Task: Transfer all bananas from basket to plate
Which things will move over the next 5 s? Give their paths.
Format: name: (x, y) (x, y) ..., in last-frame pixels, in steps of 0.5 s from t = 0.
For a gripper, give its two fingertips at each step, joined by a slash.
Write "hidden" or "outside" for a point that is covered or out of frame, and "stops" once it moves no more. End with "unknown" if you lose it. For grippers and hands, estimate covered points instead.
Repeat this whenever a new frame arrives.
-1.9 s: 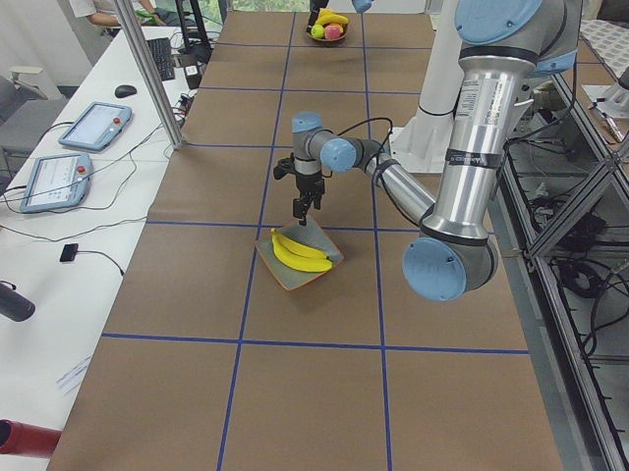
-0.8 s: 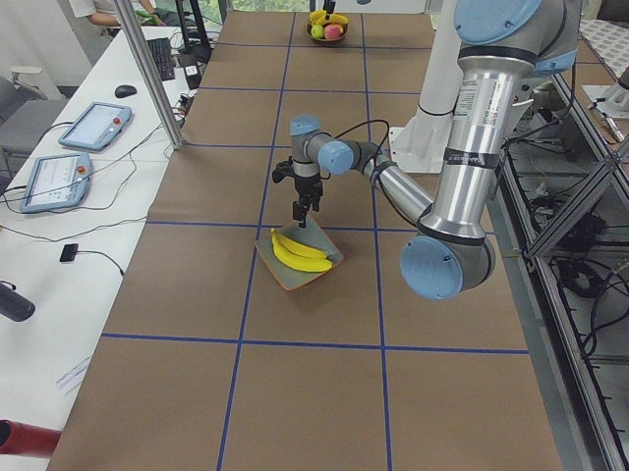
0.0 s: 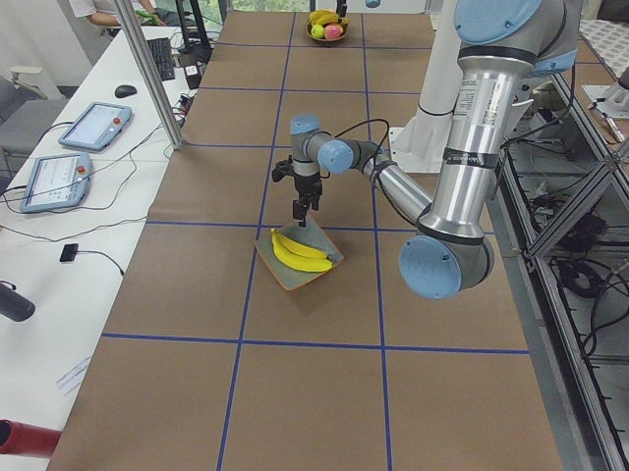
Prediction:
yellow banana: (333, 19) (333, 19) (325, 15) (313, 10) (301, 5) (291, 23) (281, 45) (274, 67) (289, 89) (303, 108) (313, 115)
robot's left gripper: (303, 226)/(315, 210) (303, 226)/(315, 211) (303, 226)/(315, 211) (303, 226)/(315, 211) (302, 223)/(314, 208) (298, 202)/(309, 186) (296, 178)/(305, 160) (300, 152)/(302, 130) (306, 137)/(306, 113) (303, 125)/(302, 101) (306, 118)/(304, 94)
robot's right gripper: (340, 23)/(338, 14) (341, 23)/(340, 16) (339, 21)/(338, 18) (332, 11)/(331, 8) (316, 6)/(316, 3) (299, 24)/(300, 23) (286, 53)/(287, 53) (294, 81)/(295, 82) (308, 100)/(309, 101) (323, 109)/(323, 110) (328, 110)/(329, 111)

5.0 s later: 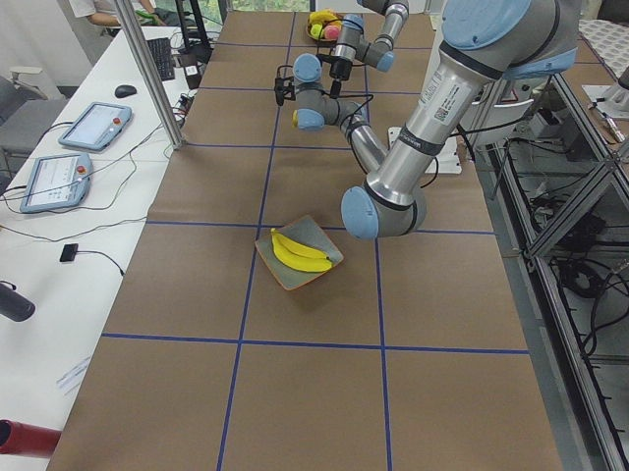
yellow banana: (313, 115) (313, 113) (312, 111) (312, 114) (316, 136) (320, 157) (323, 178) (321, 197) (318, 214) (313, 223) (309, 227)
robot's left gripper: (306, 118)/(304, 95) (307, 116)/(305, 93) (309, 112)/(308, 98) (310, 113)/(309, 103) (304, 139)/(304, 130) (310, 164)/(312, 158) (316, 188)/(319, 184) (314, 207)/(317, 204) (309, 220)/(312, 218) (306, 230)/(309, 228) (302, 233)/(305, 232)
robot's right gripper: (328, 110)/(328, 112) (328, 108)/(329, 110) (327, 107)/(327, 109) (328, 95)/(328, 102) (327, 86)/(328, 92) (323, 86)/(325, 90) stops

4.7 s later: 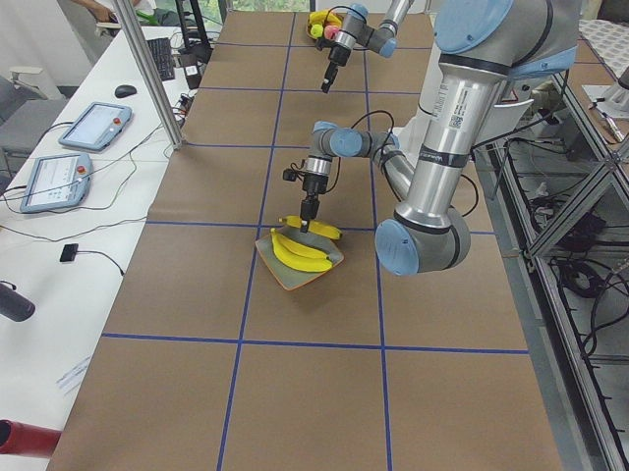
robot's left gripper: (304, 232)/(307, 231) (301, 233)/(305, 232) (298, 235)/(301, 234) (296, 235)/(302, 233) (290, 225)/(299, 222) (288, 202)/(298, 196) (301, 184)/(308, 173) (304, 179)/(311, 167) (305, 181)/(310, 168) (305, 183)/(310, 170) (304, 186)/(309, 173)
robot's right gripper: (322, 89)/(324, 92) (321, 89)/(323, 92) (320, 88)/(322, 91) (320, 88)/(322, 91) (320, 88)/(322, 91) (320, 87)/(322, 91) (316, 80)/(319, 82) (310, 52)/(313, 50) (316, 29)/(316, 22) (324, 19)/(323, 10) (328, 19)/(326, 10)

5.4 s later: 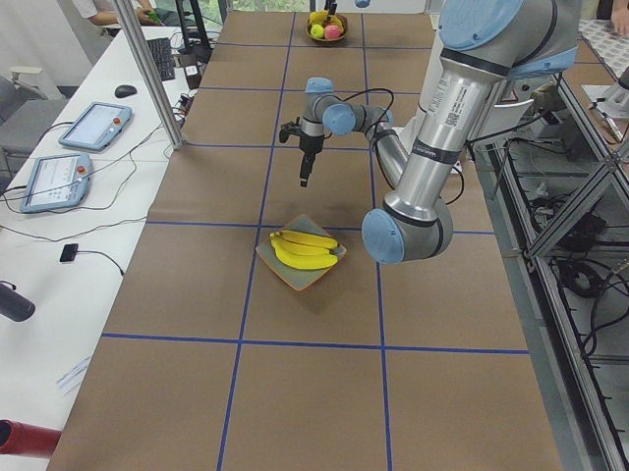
yellow banana: (325, 18) (325, 18) (323, 15) (316, 7) (306, 4) (296, 5) (293, 28) (289, 50) hidden hidden hidden
robot's left gripper: (303, 186)/(309, 173) (303, 186)/(309, 173) (304, 186)/(309, 173) (303, 186)/(308, 173) (302, 184)/(306, 169) (299, 175)/(302, 157) (295, 149)/(296, 130) (298, 124)/(295, 102) (299, 105)/(293, 82) (300, 98)/(294, 75) (301, 98)/(295, 75)
robot's right gripper: (329, 21)/(327, 11) (331, 22)/(328, 13) (330, 21)/(329, 17) (325, 13)/(324, 10) (312, 1)/outside (301, 5)/(301, 3) (294, 23)/(295, 21) (293, 50)/(295, 49) (300, 73)/(302, 74) (310, 87)/(311, 87) (313, 88)/(313, 89)

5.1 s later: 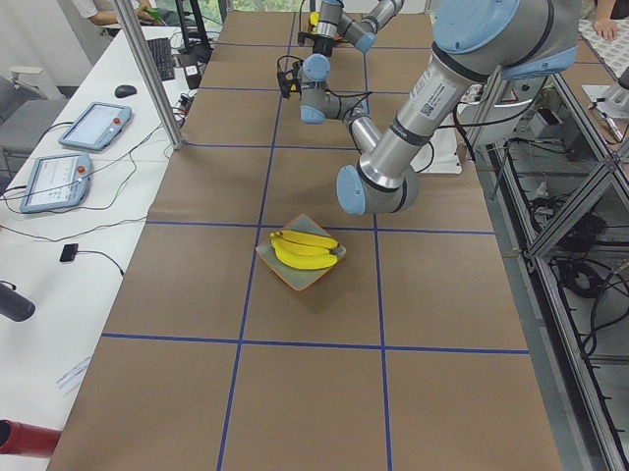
yellow banana: hidden hidden hidden (307, 100) (294, 140) (282, 181) (286, 220) (290, 255) (292, 257) (294, 260) (296, 266)
robot's left gripper: (302, 98)/(295, 75) (302, 98)/(297, 77) (302, 95)/(299, 85) (300, 104)/(297, 94) (278, 153)/(277, 143) (268, 184)/(270, 176) (268, 230)/(272, 226) (275, 263)/(278, 259) (274, 266)/(275, 262) (279, 270)/(276, 266) (279, 279)/(276, 274)
robot's right gripper: (313, 89)/(314, 89) (317, 89)/(317, 90) (317, 88)/(317, 89) (320, 75)/(320, 78) stops

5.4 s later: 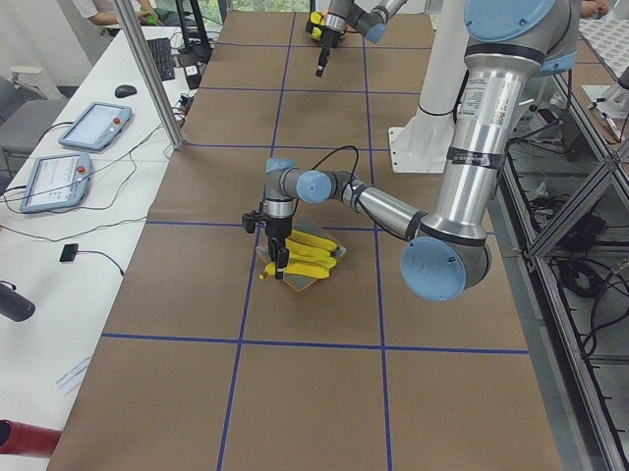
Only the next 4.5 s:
robot's left gripper: (280, 279)/(277, 274) (279, 263)/(274, 251) (276, 228)/(271, 213) (283, 197)/(282, 179) (273, 199)/(280, 178) (257, 223)/(268, 199) (253, 249)/(263, 222) (255, 257)/(263, 229) (257, 261)/(262, 232) (259, 261)/(263, 232)
robot's right gripper: (317, 75)/(318, 76) (317, 75)/(318, 76) (317, 75)/(319, 75) (314, 62)/(316, 63) (307, 39)/(309, 37) (306, 20)/(306, 15) (302, 5)/outside (301, 1)/outside (306, 2)/outside (310, 2)/outside

